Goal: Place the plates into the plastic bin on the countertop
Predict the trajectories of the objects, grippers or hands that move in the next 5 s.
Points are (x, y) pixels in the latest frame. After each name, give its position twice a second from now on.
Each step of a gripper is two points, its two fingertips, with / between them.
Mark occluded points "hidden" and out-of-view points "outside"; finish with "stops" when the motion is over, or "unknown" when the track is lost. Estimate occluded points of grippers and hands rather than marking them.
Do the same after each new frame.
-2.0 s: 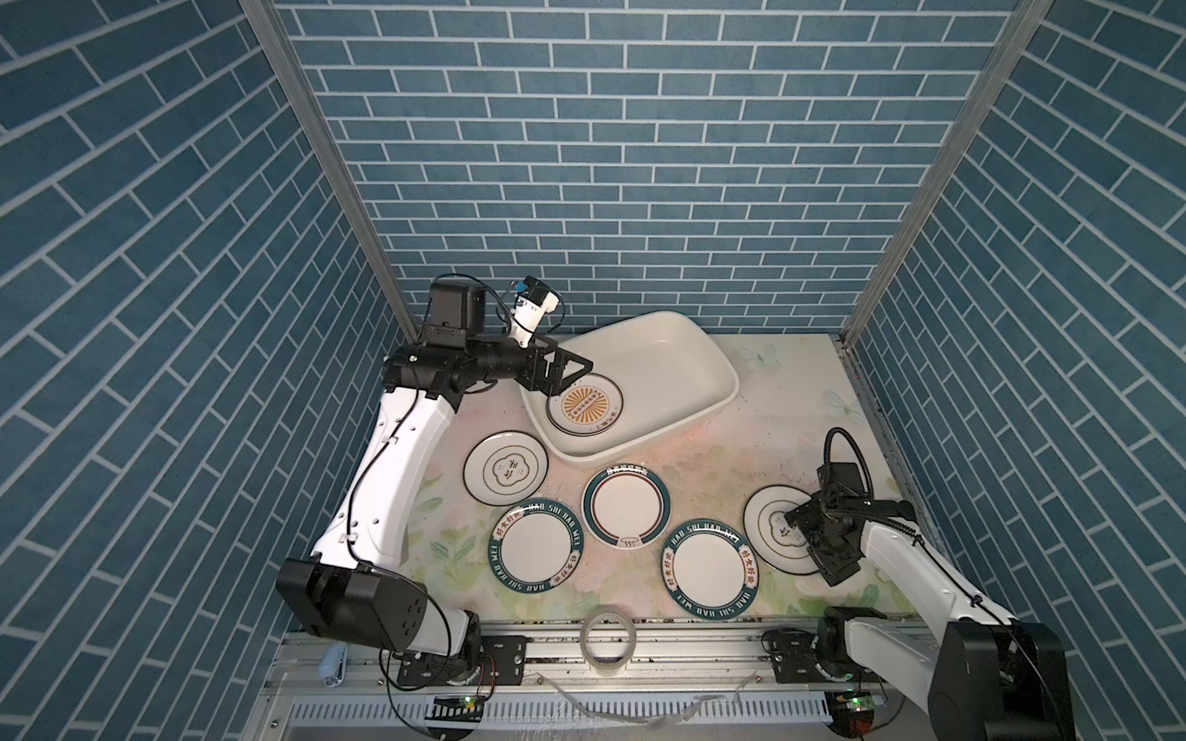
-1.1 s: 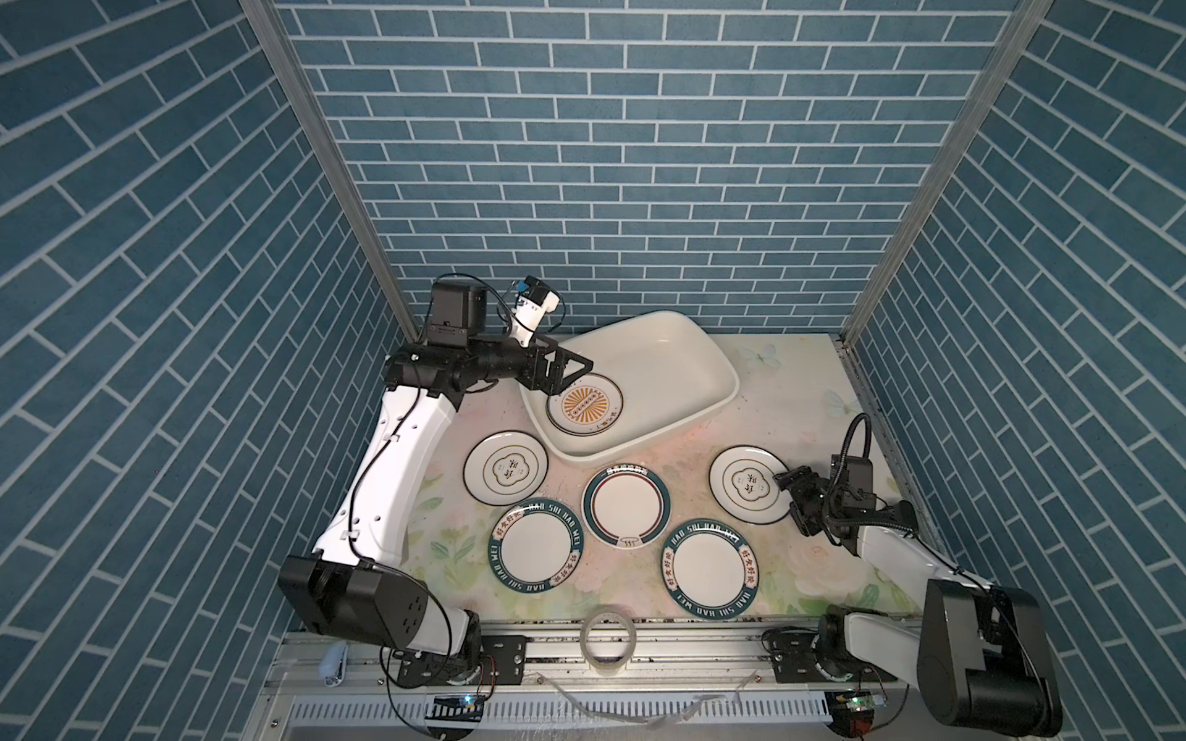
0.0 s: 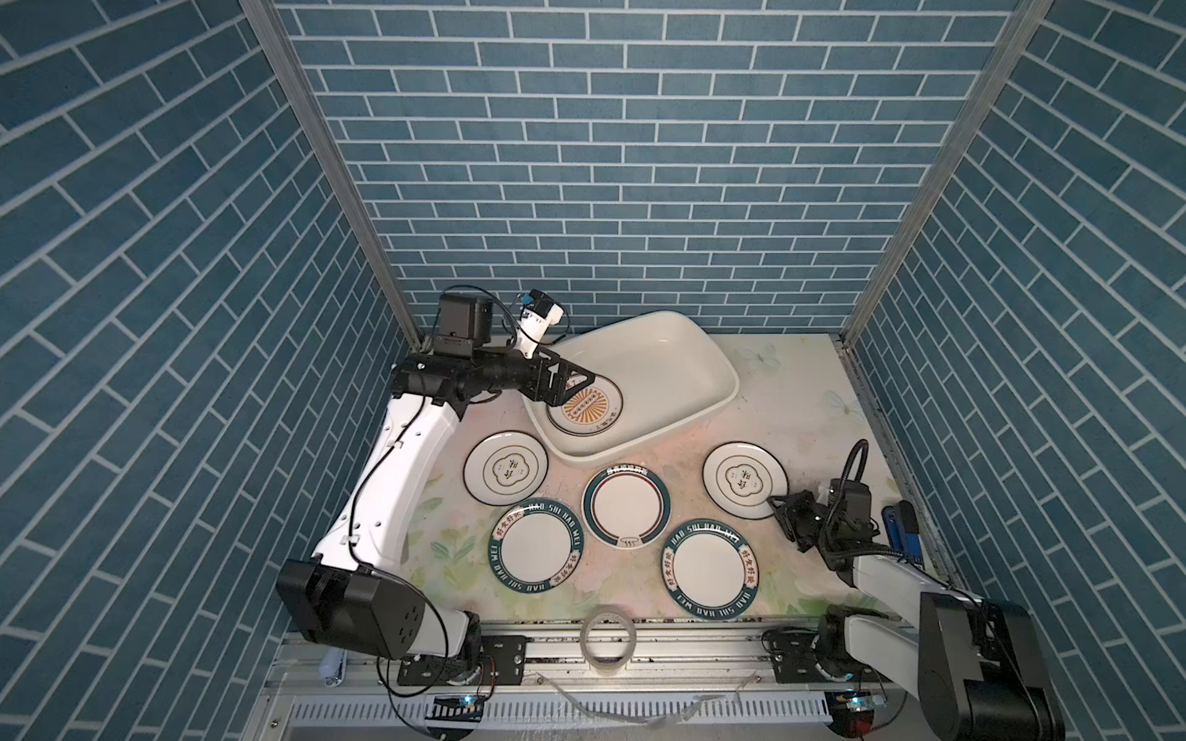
white plate with thin black rim: (745, 480) (742, 477) (741, 475) (744, 465) (750, 449) (753, 426) (726, 388) (654, 358) (593, 378) (589, 398) (589, 398)
robot's left gripper: (560, 358)/(593, 377) (560, 358)/(593, 378) (560, 358)/(593, 378) (557, 357)/(591, 377) (552, 356)/(588, 375) (541, 351)/(581, 369) (532, 348)/(575, 365) stops
robot's right gripper: (768, 500)/(772, 510) (767, 500)/(769, 506) (768, 501)/(769, 504) (770, 494)/(771, 496) (780, 476)/(780, 477) (790, 446)/(790, 447) (774, 392)/(774, 394) (685, 364)/(686, 365) (625, 377)/(626, 378) (619, 397)/(620, 398) (617, 396)/(618, 396)

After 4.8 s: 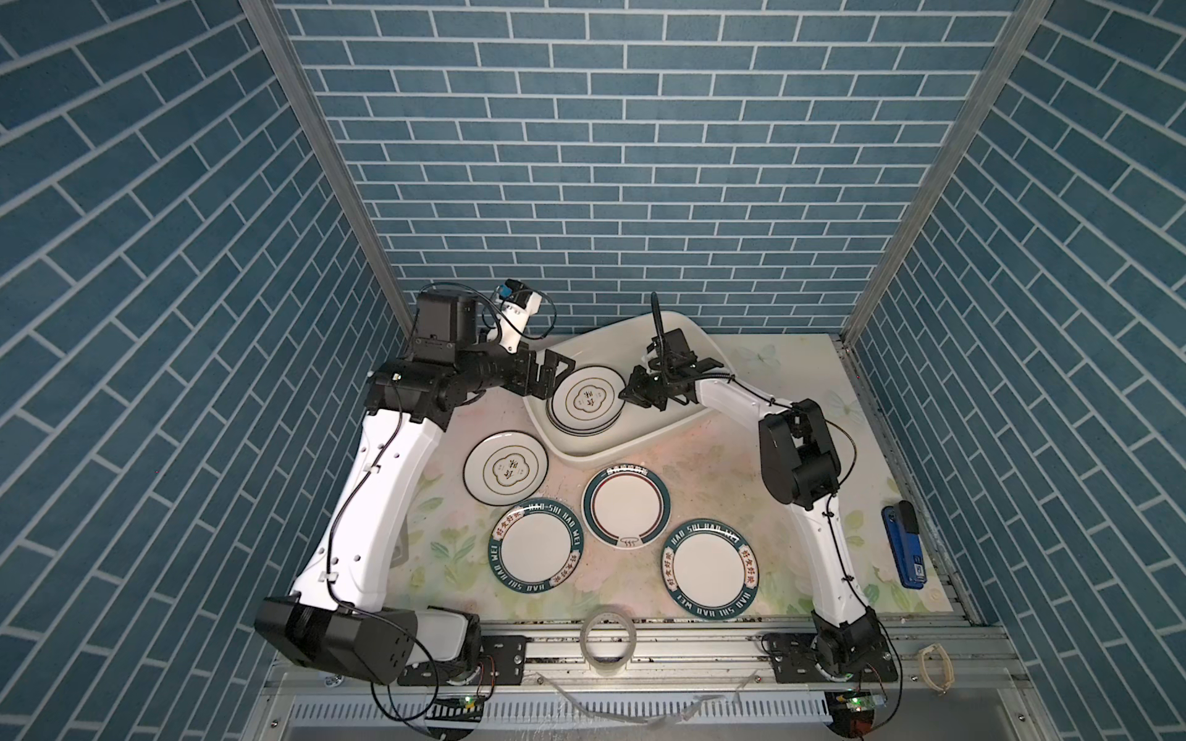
robot's left gripper: (529, 348)/(573, 365) (529, 348)/(573, 365) (530, 348)/(574, 365) (531, 348)/(574, 365) (530, 348)/(574, 365) (533, 349)/(575, 368) (548, 364)/(584, 389) (559, 374)/(592, 399) (559, 378)/(592, 403) stops
robot's right gripper: (618, 396)/(619, 396) (617, 397)/(618, 398) (616, 400)/(623, 404) (618, 404)/(627, 409) (610, 389)/(619, 393) (631, 379)/(645, 382) (726, 443)/(746, 449) (763, 529)/(781, 541) (759, 556)/(777, 570) (745, 569)/(763, 583) (748, 575)/(764, 588)

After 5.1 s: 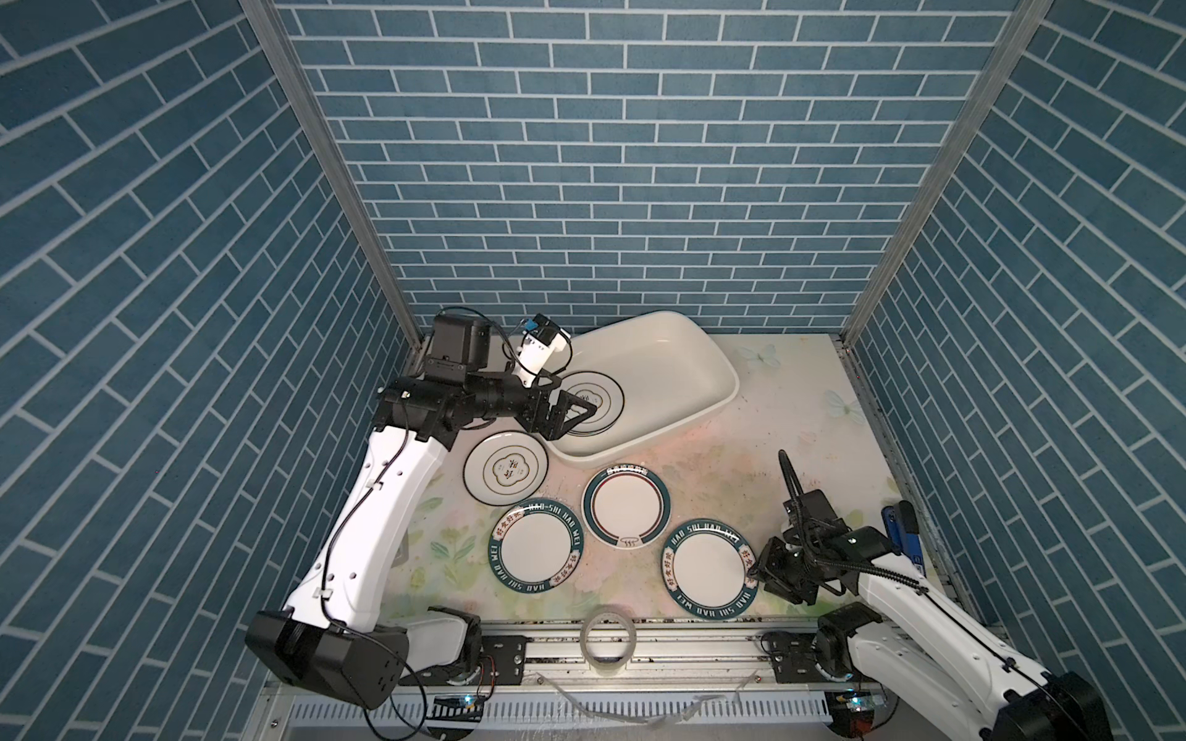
plate with lettered green rim: (710, 569) (710, 569) (710, 569) (715, 564) (719, 561) (719, 559) (718, 555) (717, 550) (716, 544) (715, 538) (713, 532)
robot's right gripper: (749, 575)/(764, 587) (750, 567)/(761, 575) (747, 563)/(757, 570) (755, 559)/(764, 565) (757, 561)/(769, 570) (756, 564)/(766, 571) (763, 555)/(770, 561) (758, 557)/(765, 563) (750, 557)/(756, 563) (749, 555)/(752, 558) (751, 546)/(753, 547)

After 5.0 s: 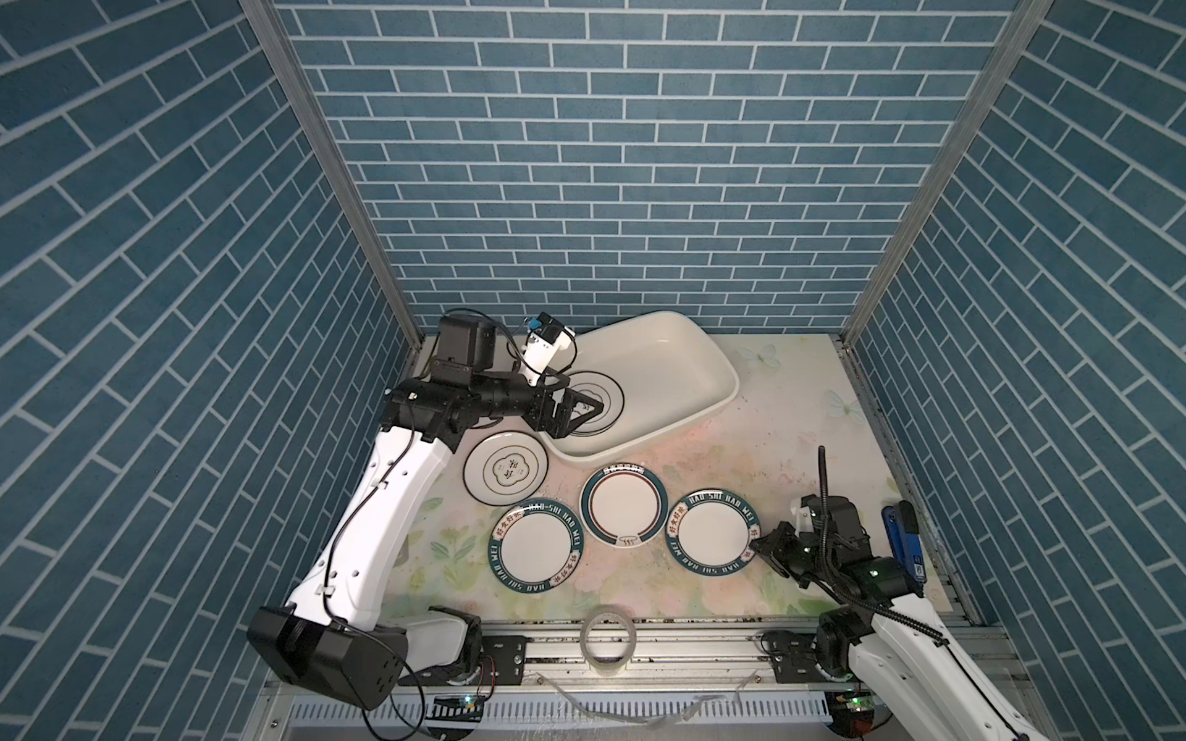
plate with lettered green rim: (713, 532) (717, 524) (721, 516) (725, 508) (723, 480) (699, 424) (668, 381) (621, 369) (595, 391) (589, 399) (587, 400)
robot's left gripper: (570, 382)/(602, 407) (570, 382)/(601, 407) (565, 378)/(599, 402) (563, 374)/(598, 397) (546, 369)/(585, 388) (517, 360)/(560, 374) (515, 358)/(557, 371) stops
robot's right gripper: (751, 546)/(753, 547) (758, 536)/(759, 537) (761, 529)/(762, 531) (766, 518)/(767, 519) (766, 486)/(767, 487) (741, 427)/(742, 428) (708, 382)/(709, 383) (651, 365)/(652, 366) (623, 390)/(624, 391) stops

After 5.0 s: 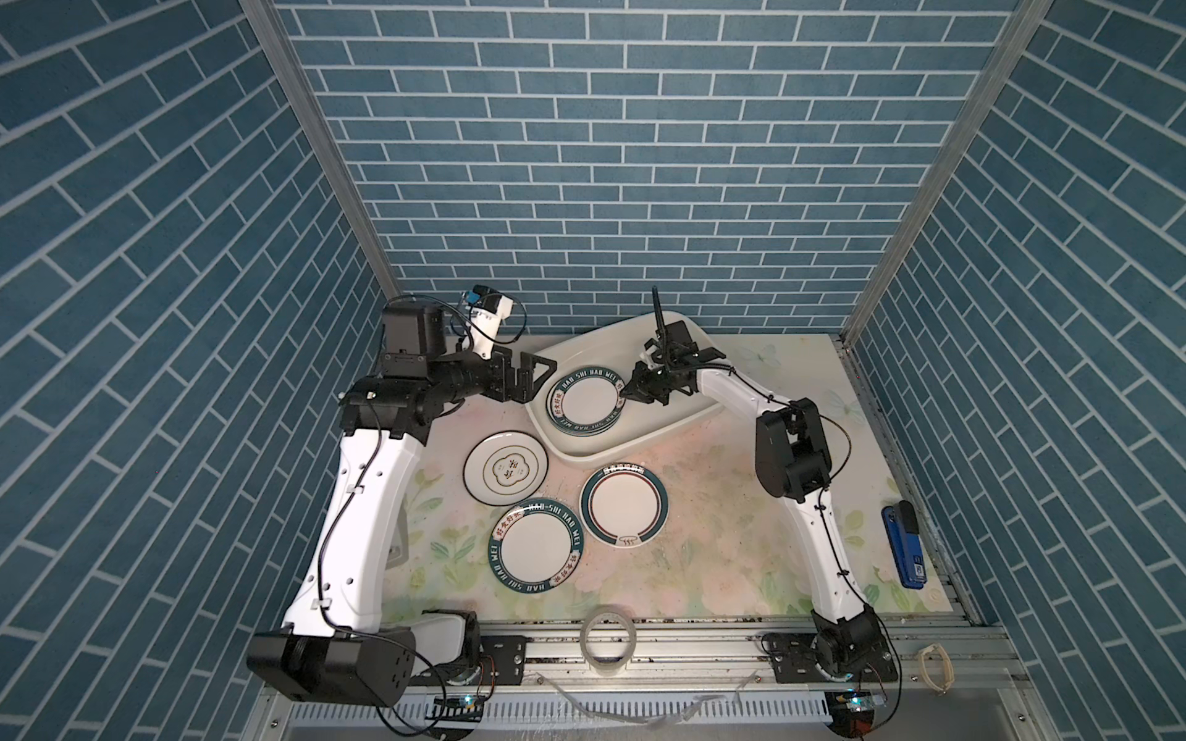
robot's left gripper: (512, 353)/(554, 365) (512, 353)/(554, 365) (513, 352)/(555, 365) (513, 352)/(555, 365) (514, 355)/(556, 370) (529, 370)/(565, 387) (535, 383)/(568, 398) stops
robot's right gripper: (618, 394)/(619, 395) (618, 396)/(622, 398) (621, 400)/(626, 403) (619, 394)/(625, 397) (646, 374)/(655, 377) (690, 463)/(701, 467) (681, 510)/(691, 515) (670, 512)/(680, 516) (662, 510)/(671, 515) (658, 504)/(663, 508) (658, 504)/(661, 507)

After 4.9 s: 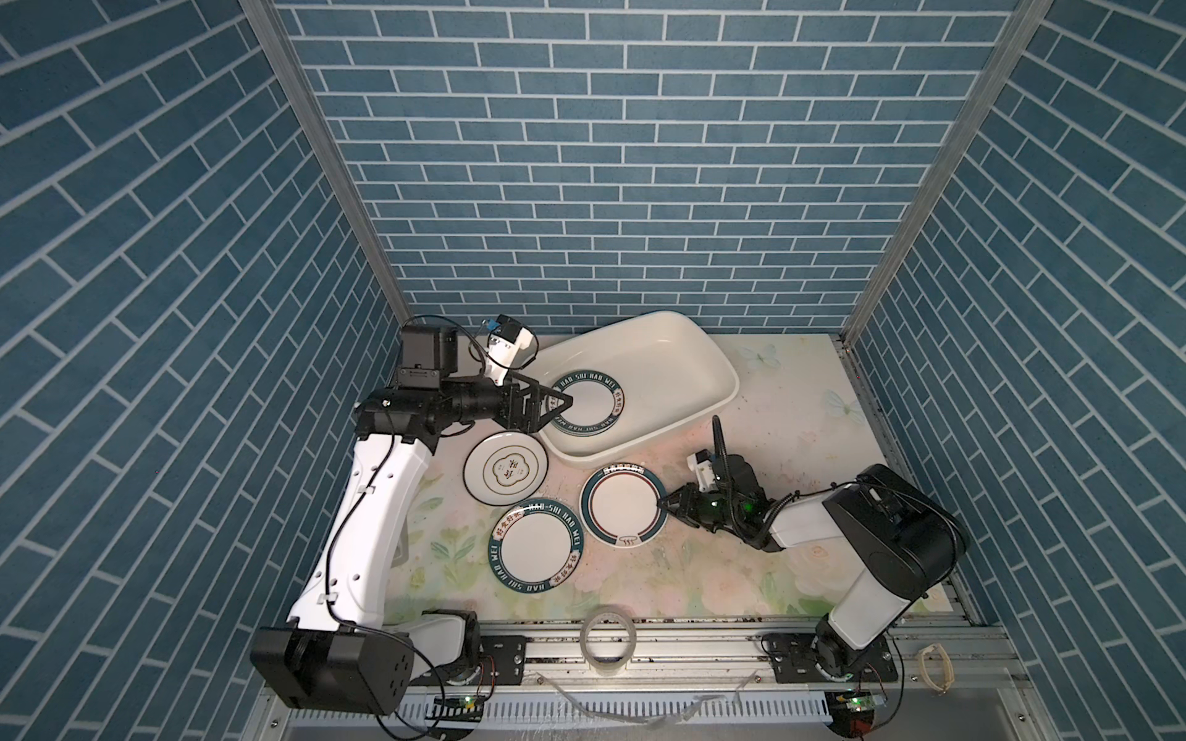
plate with green and red rim: (625, 504) (625, 504) (628, 509) (634, 513) (644, 518) (658, 533) (666, 533) (664, 484) (662, 432) (663, 399) (663, 366)
robot's right gripper: (658, 504)/(662, 507) (659, 505)/(660, 506) (660, 507)/(661, 507) (673, 512)/(674, 513) (683, 516)/(684, 517) (695, 528)/(696, 528) (704, 525)/(706, 526) (708, 487)/(709, 487) (707, 386)/(708, 387) (701, 356)/(702, 357) (692, 363)/(693, 364)

